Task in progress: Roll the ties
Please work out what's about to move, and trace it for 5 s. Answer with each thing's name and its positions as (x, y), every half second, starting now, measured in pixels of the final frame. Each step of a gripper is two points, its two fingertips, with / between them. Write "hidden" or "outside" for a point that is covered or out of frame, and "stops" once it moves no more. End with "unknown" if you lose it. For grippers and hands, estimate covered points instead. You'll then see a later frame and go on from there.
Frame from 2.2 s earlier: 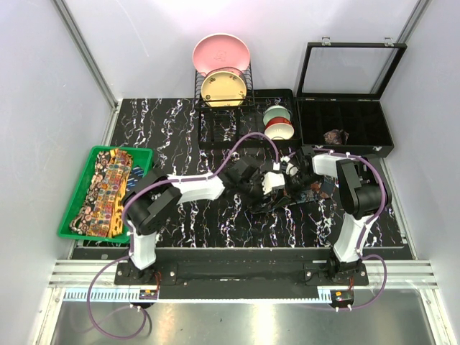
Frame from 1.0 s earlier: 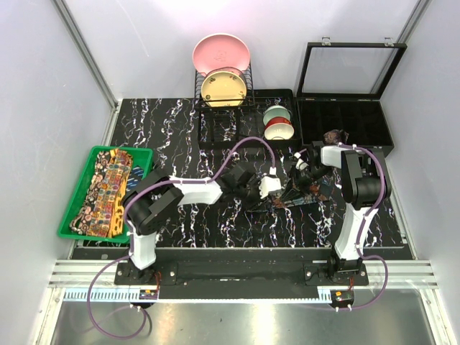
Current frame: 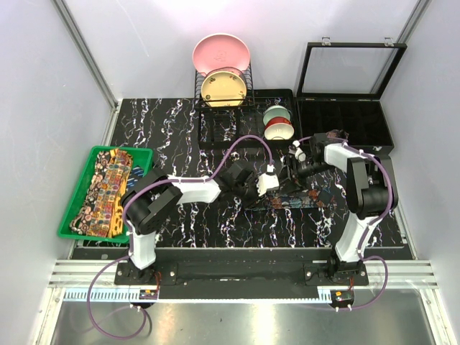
dark floral tie: (296, 199) (296, 199) (296, 199) (295, 198) (291, 195) (293, 193) (294, 194) (290, 197) (287, 200) stops
left gripper: (254, 208)/(264, 197) (254, 208)/(264, 197) (254, 209)/(265, 197) (253, 211)/(267, 196) (256, 211)/(270, 196) (264, 205)/(276, 191) (264, 202)/(274, 193) (260, 203)/(269, 194) (257, 204)/(265, 195) stops
right gripper: (277, 183)/(284, 194) (271, 186)/(277, 197) (267, 192)/(273, 200) (267, 195)/(272, 201) (271, 200)/(276, 203) (275, 199)/(279, 201) (276, 200)/(280, 202) (279, 199)/(282, 201) (281, 198)/(285, 201) (278, 187)/(285, 198) (273, 188)/(279, 197)

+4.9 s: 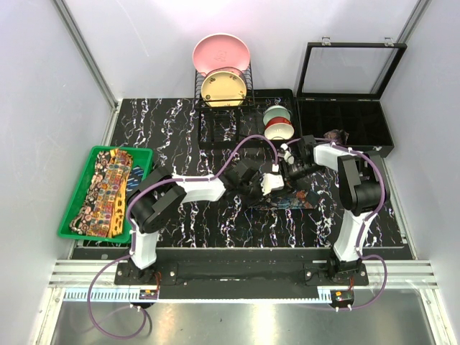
left gripper: (257, 206)/(266, 197) (256, 208)/(267, 196) (260, 210)/(273, 195) (268, 206)/(281, 192) (265, 205)/(275, 195) (264, 210)/(277, 196) (265, 212)/(279, 196) (266, 213)/(280, 197) (269, 208)/(279, 198) stops
right gripper: (273, 187)/(279, 197) (274, 191)/(278, 198) (277, 194)/(281, 198) (279, 195)/(282, 198) (279, 196)/(282, 198) (279, 196)/(282, 199) (279, 197)/(283, 200) (280, 198)/(283, 201) (280, 198)/(284, 200) (281, 197)/(285, 200) (282, 193)/(287, 199)

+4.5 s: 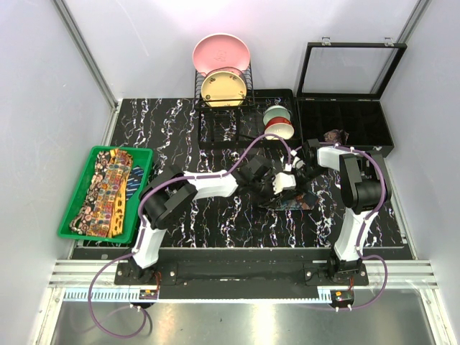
right gripper: (281, 197)/(285, 200) (282, 193)/(287, 199) (284, 190)/(289, 198) (285, 195)/(289, 200) (287, 199)/(291, 202) (292, 200)/(295, 202) (289, 193)/(294, 199) (287, 185)/(293, 196) (283, 191)/(287, 198) (284, 195)/(288, 199) (287, 197)/(291, 201)

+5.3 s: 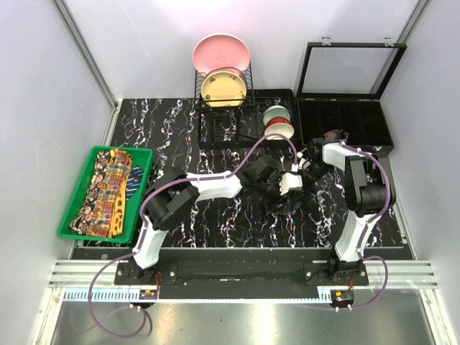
dark floral tie: (285, 203) (283, 203) (282, 203) (281, 201) (280, 200) (280, 200) (279, 199) (278, 199) (277, 199) (276, 199) (282, 184)
left gripper: (275, 213)/(289, 198) (274, 209)/(286, 199) (273, 209)/(285, 199) (272, 207)/(283, 198) (270, 206)/(282, 196) (270, 205)/(282, 196) (269, 205)/(282, 196) (269, 205)/(281, 196) (269, 205)/(281, 196) (267, 205)/(280, 194) (259, 200)/(272, 189)
right gripper: (289, 198)/(293, 202) (290, 192)/(296, 203) (295, 188)/(300, 205) (296, 188)/(299, 206) (295, 182)/(297, 200) (293, 179)/(296, 197) (289, 184)/(292, 200) (285, 188)/(289, 203) (281, 190)/(285, 203) (278, 192)/(281, 200) (284, 180)/(287, 187)

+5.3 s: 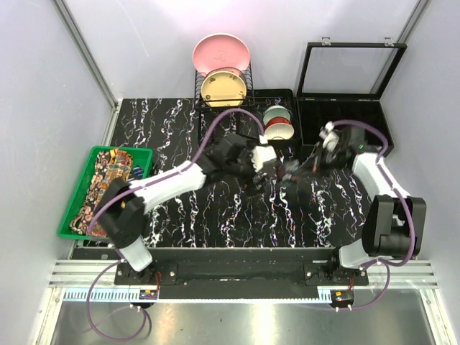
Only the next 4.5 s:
dark floral tie: (288, 172) (354, 124) (364, 122) (357, 132) (360, 131) (355, 135) stops
left gripper: (252, 195)/(264, 185) (237, 192)/(250, 180) (231, 191)/(244, 178) (227, 190)/(240, 178) (227, 190)/(240, 178) (226, 191)/(239, 179) (225, 192)/(238, 180) (221, 185)/(234, 174) (208, 184)/(218, 172) (186, 202)/(192, 188)
right gripper: (290, 169)/(293, 176) (355, 119)/(358, 127) (364, 117)/(368, 124) (359, 128)/(363, 134) (361, 127)/(364, 134) (357, 132)/(361, 137) (354, 132)/(360, 138) (348, 128)/(360, 135) (333, 141)/(351, 147) (319, 180)/(338, 186)

